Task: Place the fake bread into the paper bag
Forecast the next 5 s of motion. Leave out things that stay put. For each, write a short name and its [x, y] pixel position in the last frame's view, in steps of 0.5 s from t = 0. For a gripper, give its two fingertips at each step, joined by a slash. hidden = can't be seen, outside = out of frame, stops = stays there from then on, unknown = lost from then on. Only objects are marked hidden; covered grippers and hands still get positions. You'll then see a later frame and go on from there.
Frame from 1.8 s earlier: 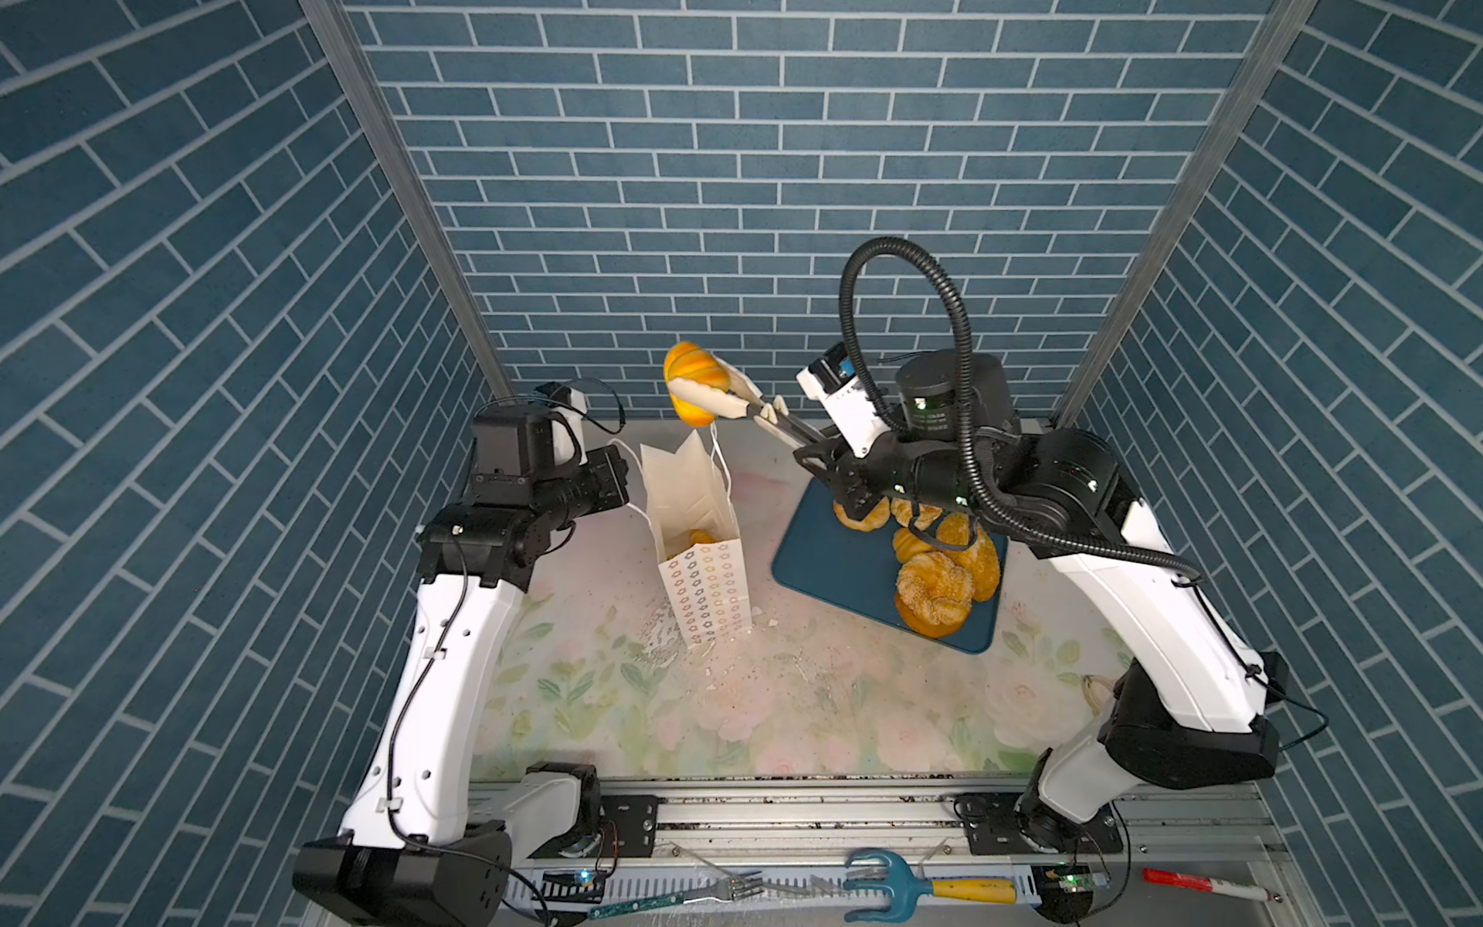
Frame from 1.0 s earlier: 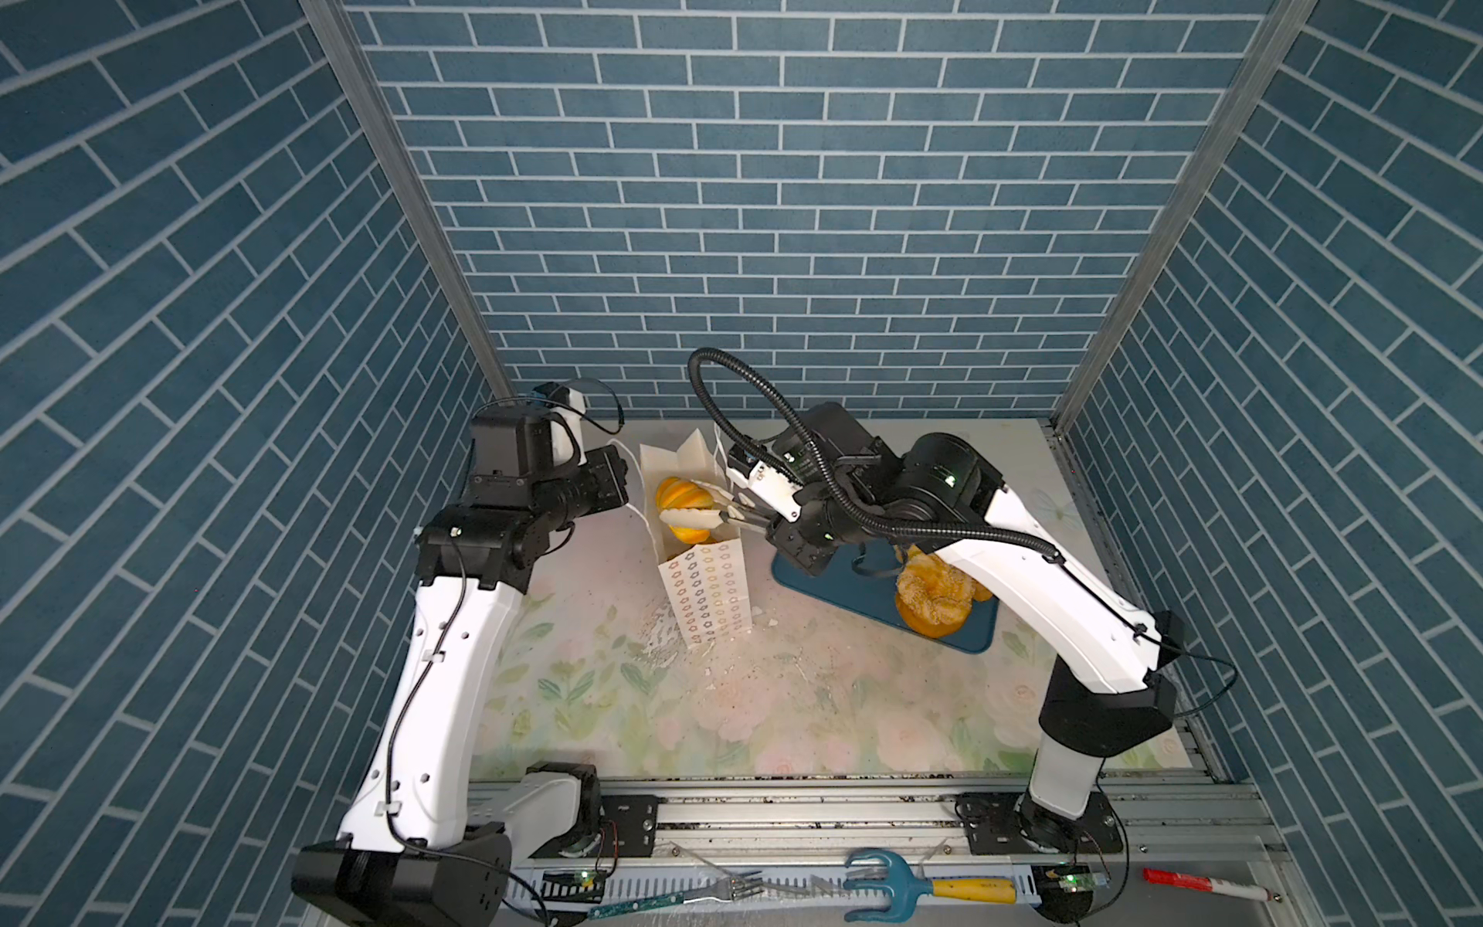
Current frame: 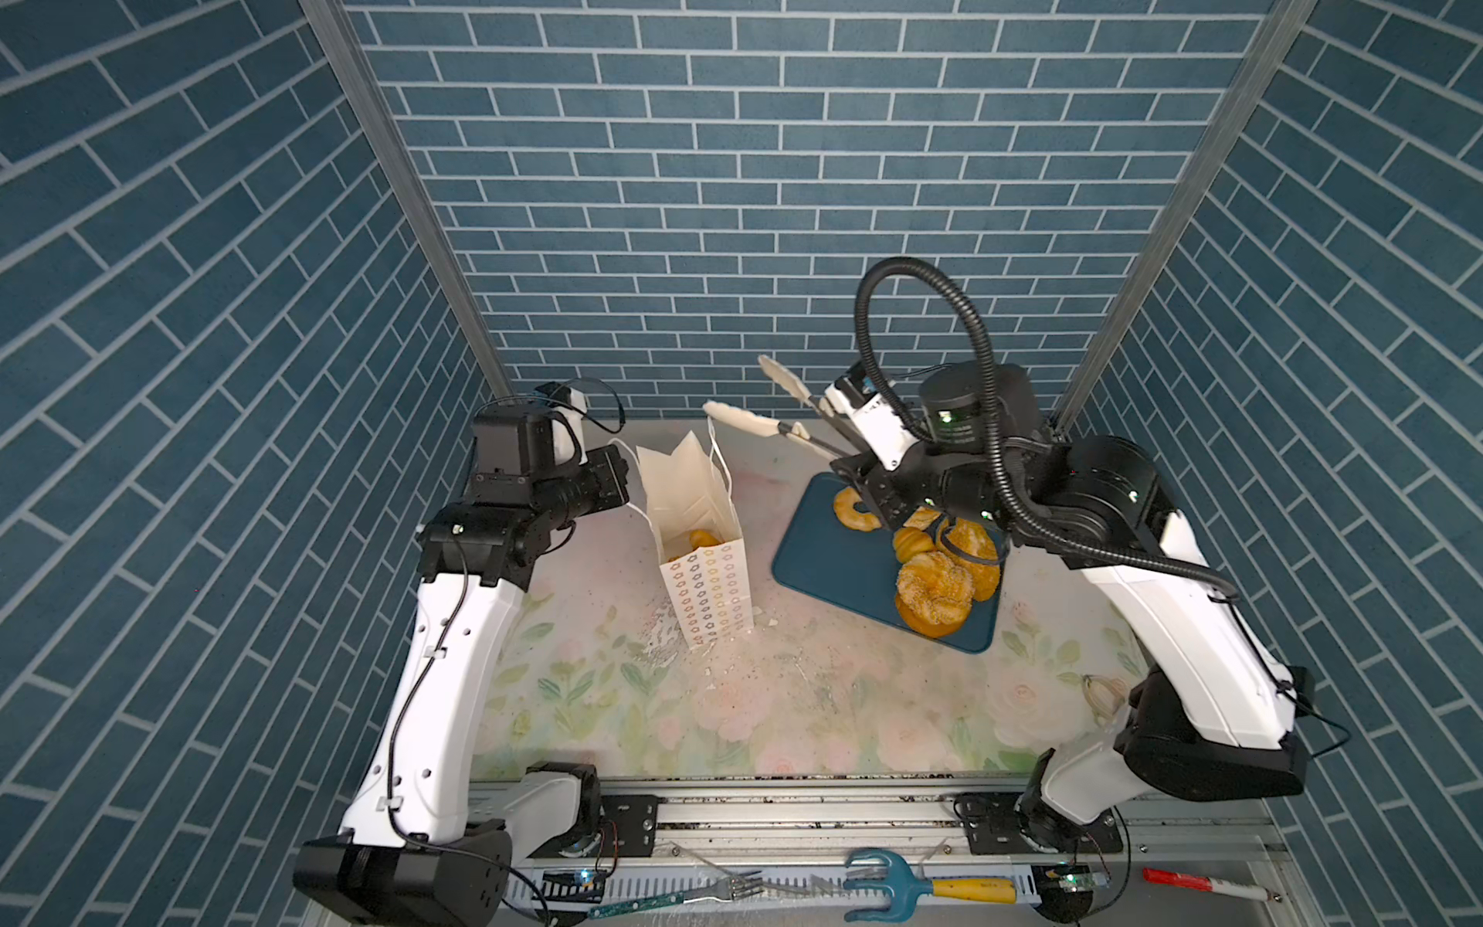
ring-shaped bread: [862, 508] [862, 508] [862, 508] [860, 508] [856, 506] [850, 507] [851, 494] [836, 431] [748, 335] [660, 429] [674, 495]
robot's right gripper: [835, 464]/[858, 442] [928, 448]/[955, 438] [886, 501]/[908, 493] [879, 517]/[899, 509] [878, 536]/[896, 529] [878, 537]/[891, 532] [885, 531]/[897, 526] [889, 480]/[902, 475] [825, 424]/[838, 414] [761, 501]/[771, 487] [765, 544]/[774, 532]

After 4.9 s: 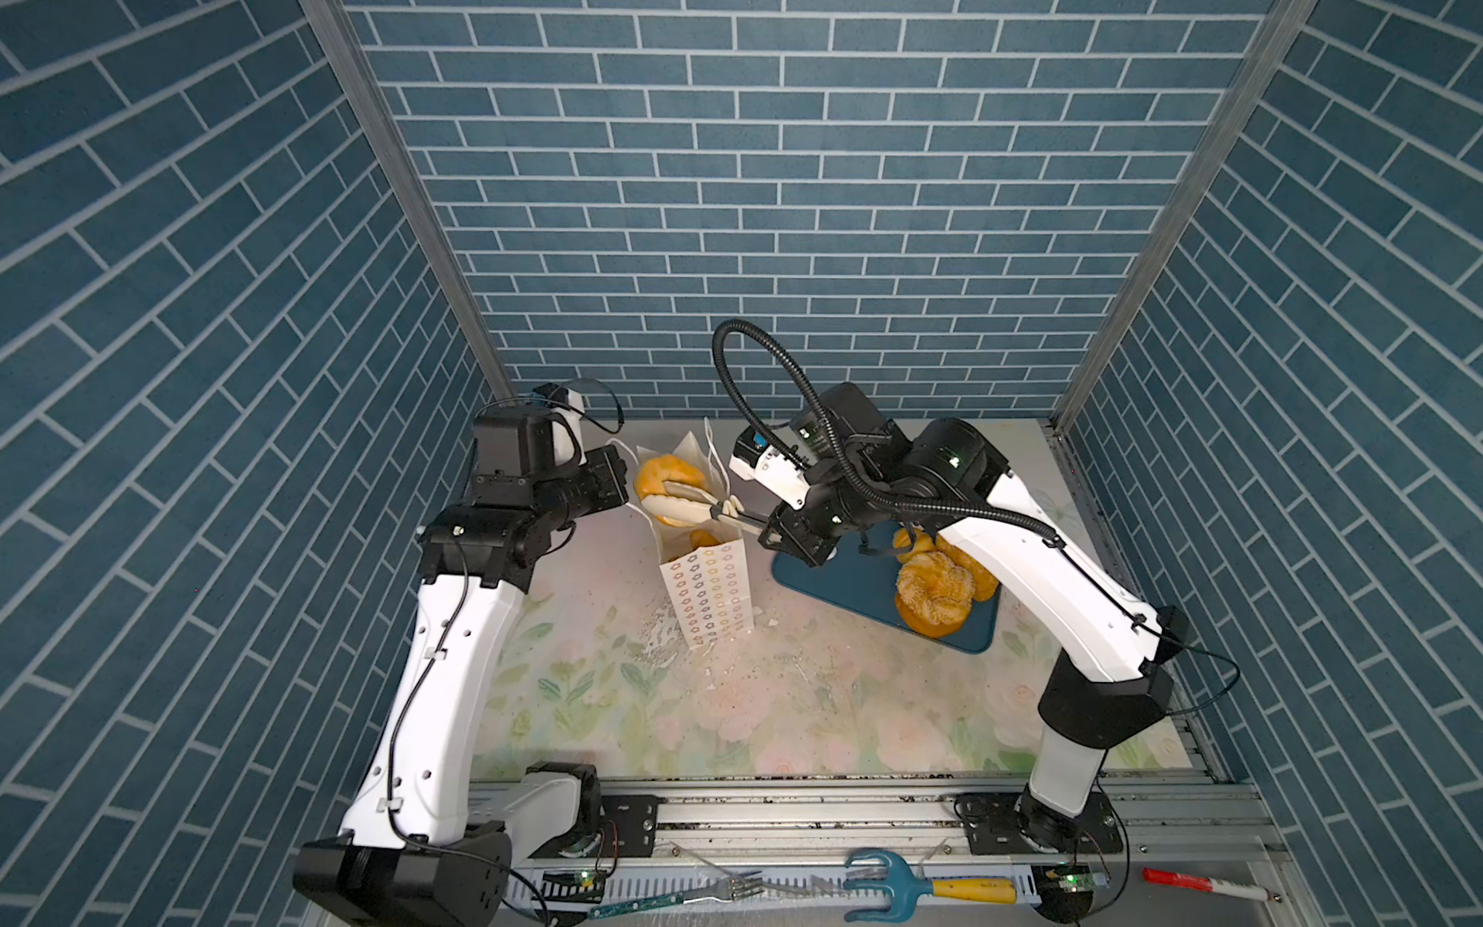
ring-shaped bread: [672, 489] [688, 531] [694, 542] stops
small knotted bun: hidden hidden hidden [915, 508] [915, 508] [915, 509] [915, 511] [897, 512] [861, 529] [853, 529] [847, 528]
robot's right gripper: [763, 543]/[773, 530] [773, 546]/[788, 527] [768, 514]/[783, 494] [829, 456]/[847, 440] [917, 473]/[938, 468] [935, 513]/[957, 509] [929, 518]/[954, 515] [917, 521]/[936, 519] [874, 535]/[897, 529] [881, 536]/[906, 528] [877, 541]/[897, 536]

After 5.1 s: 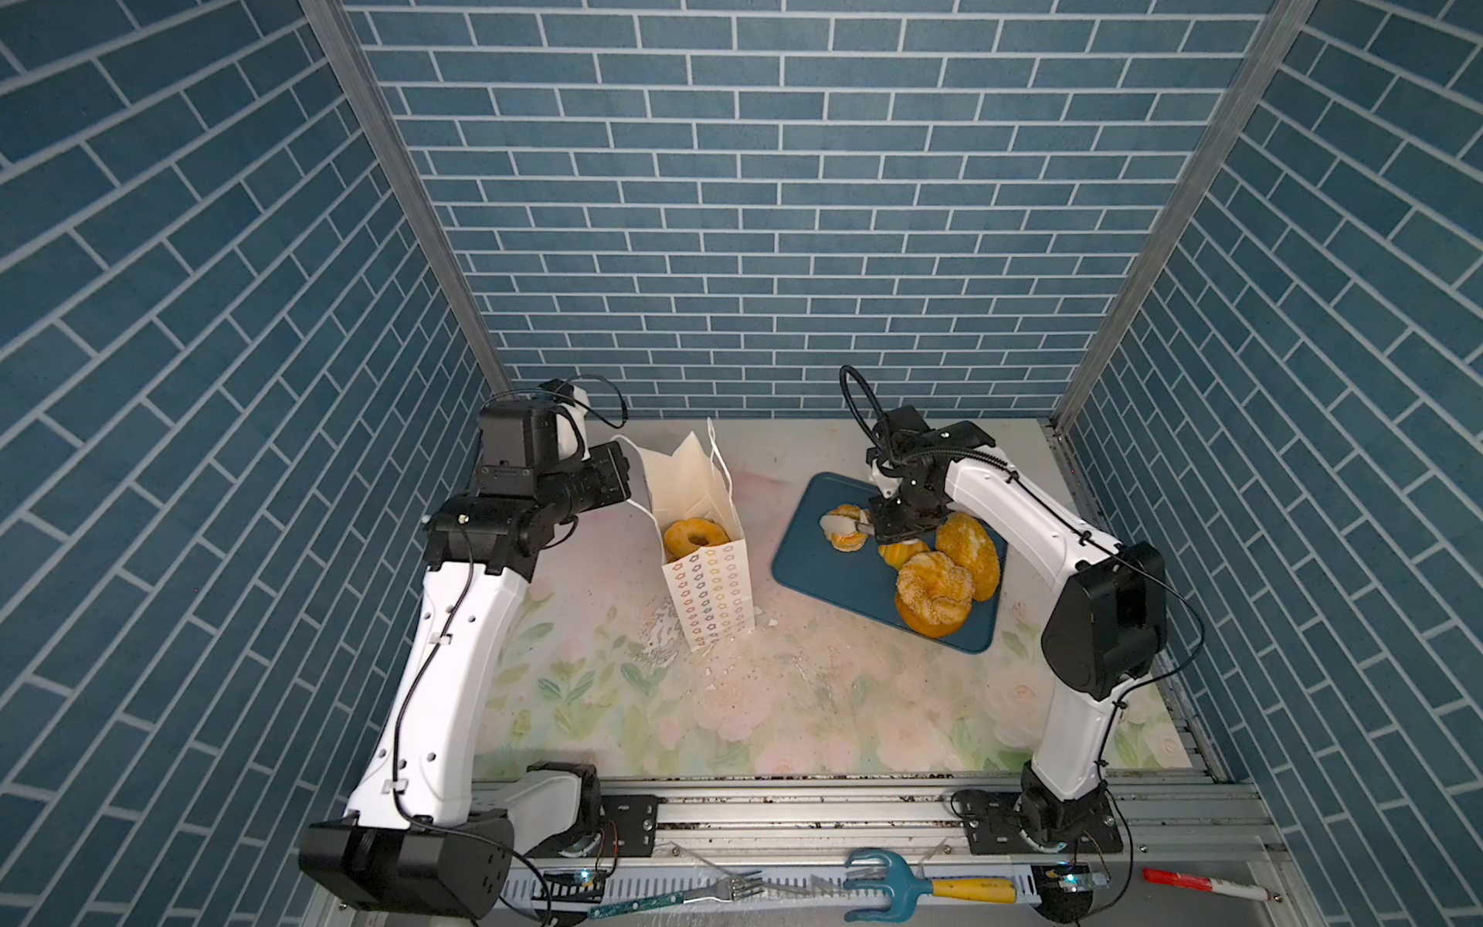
small knotted bun: [846, 528] [853, 482] [750, 417] [695, 450] hidden hidden hidden hidden hidden hidden hidden
robot's right gripper: [878, 541]/[896, 537] [891, 506]/[908, 501] [845, 427]/[861, 417] [772, 503]/[785, 485] [780, 542]/[796, 516] [779, 507]/[798, 480] [868, 426]/[897, 409] [961, 530]/[992, 525] [990, 579]/[1020, 578] [994, 613]/[1019, 612] [990, 603]/[1007, 603]

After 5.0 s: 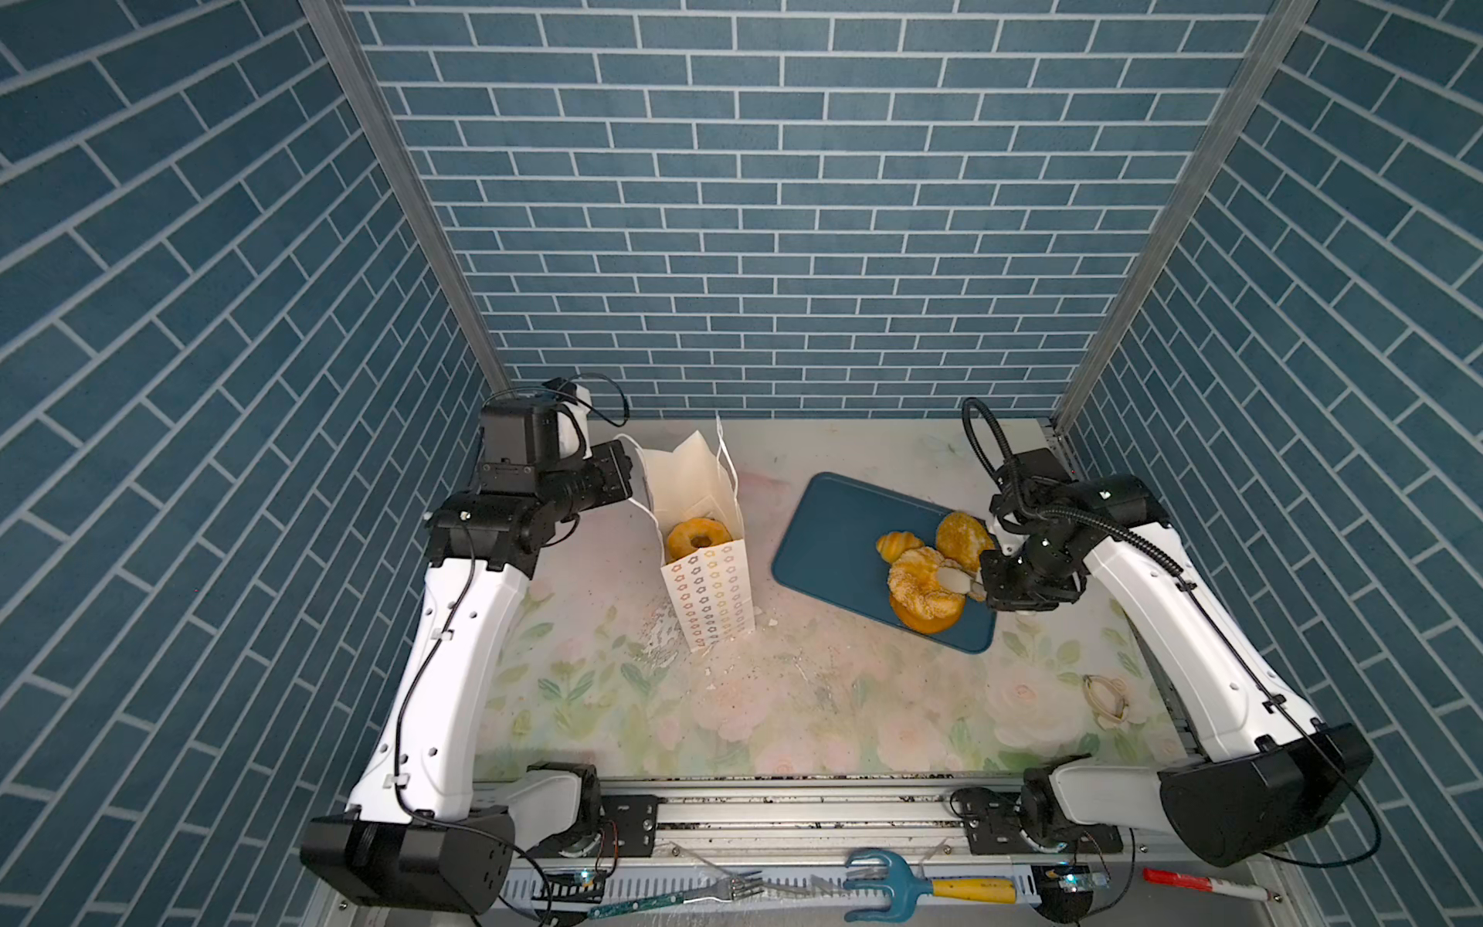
large round bread: [927, 589] [920, 556] [904, 487] [756, 382] [685, 395] [673, 446] [690, 494] [700, 525] stops
robot's right gripper: [990, 605]/[1007, 605] [992, 579]/[1009, 580] [988, 529]/[1004, 529] [875, 435]/[889, 428] [826, 440]/[838, 429] [805, 492]/[816, 481] [822, 522]/[832, 511] [829, 516]/[848, 498] [824, 484]/[842, 466] [906, 434]/[930, 423] [932, 535]/[954, 527]

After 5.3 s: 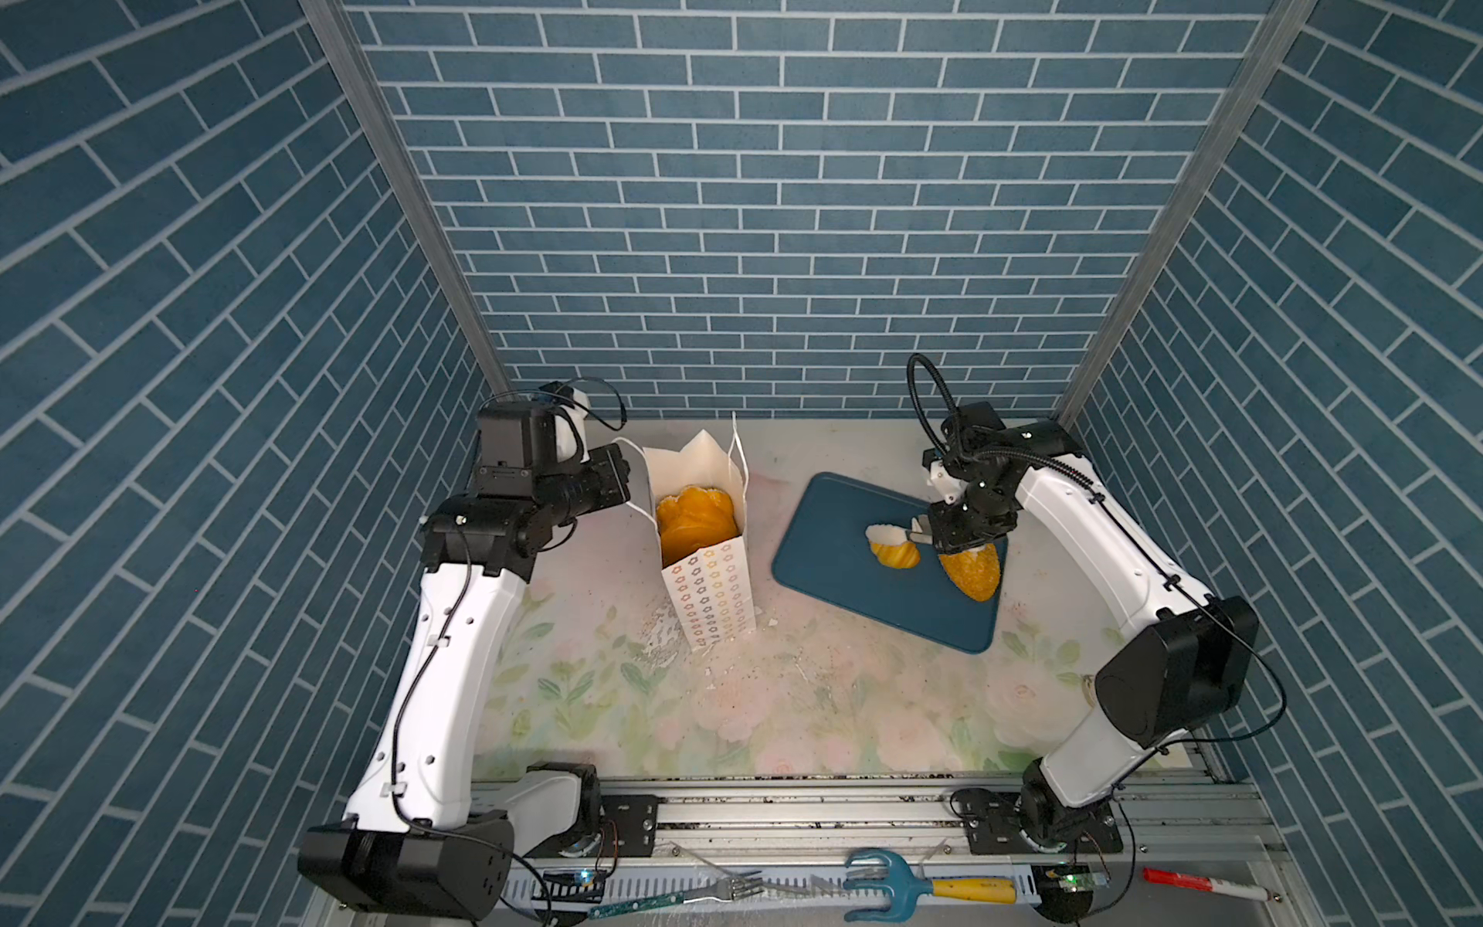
small striped croissant: [894, 547] [894, 547] [896, 544] [891, 486] [847, 389] [741, 398] [691, 460] [702, 484] stops
robot's right gripper: [936, 550]/[959, 543] [924, 556]/[945, 549] [932, 567]/[948, 561] [944, 545]/[959, 540] [922, 437]/[939, 431] [806, 461]/[820, 448] [779, 502]/[792, 488] [768, 513]/[781, 497] [759, 491]/[778, 469] [829, 438]/[854, 417] [967, 511]/[996, 501]

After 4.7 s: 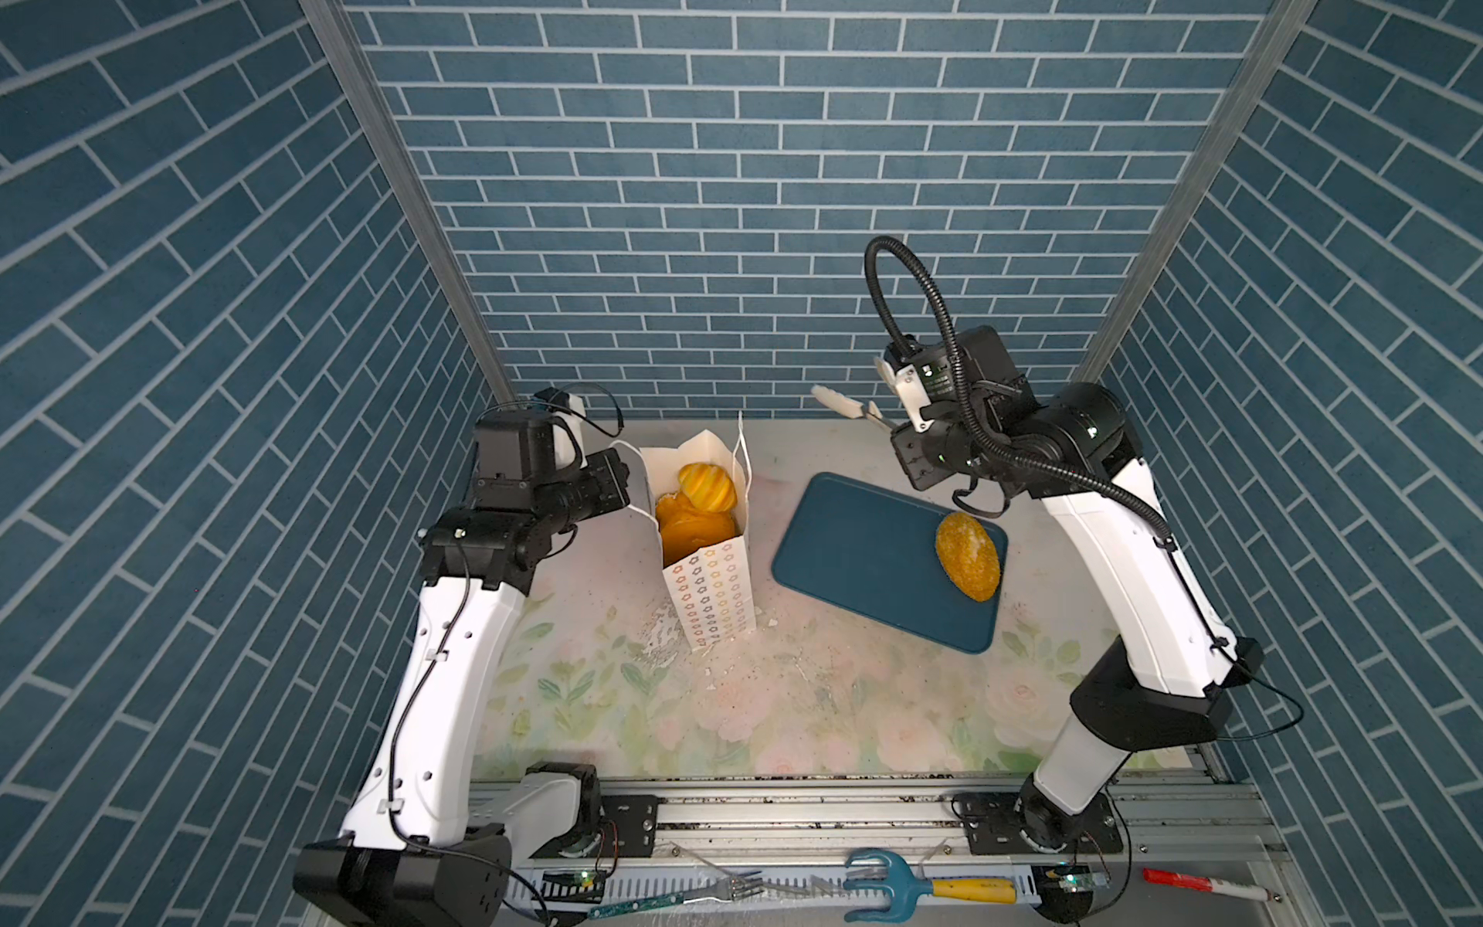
oval bread loaf: [969, 556] [969, 556] [969, 556] [943, 529] [881, 461] [818, 393] [748, 364] [688, 410] [684, 440] [688, 502] [667, 533]
robot's right gripper: [900, 444]/[927, 430] [992, 556]/[1020, 552] [985, 563]/[1014, 563] [978, 572]/[1002, 572] [959, 540]/[982, 537] [893, 442]/[916, 434] [832, 444]/[853, 432] [778, 482]/[798, 467] [764, 499]/[784, 485] [766, 525]/[795, 503] [776, 513]/[793, 499]

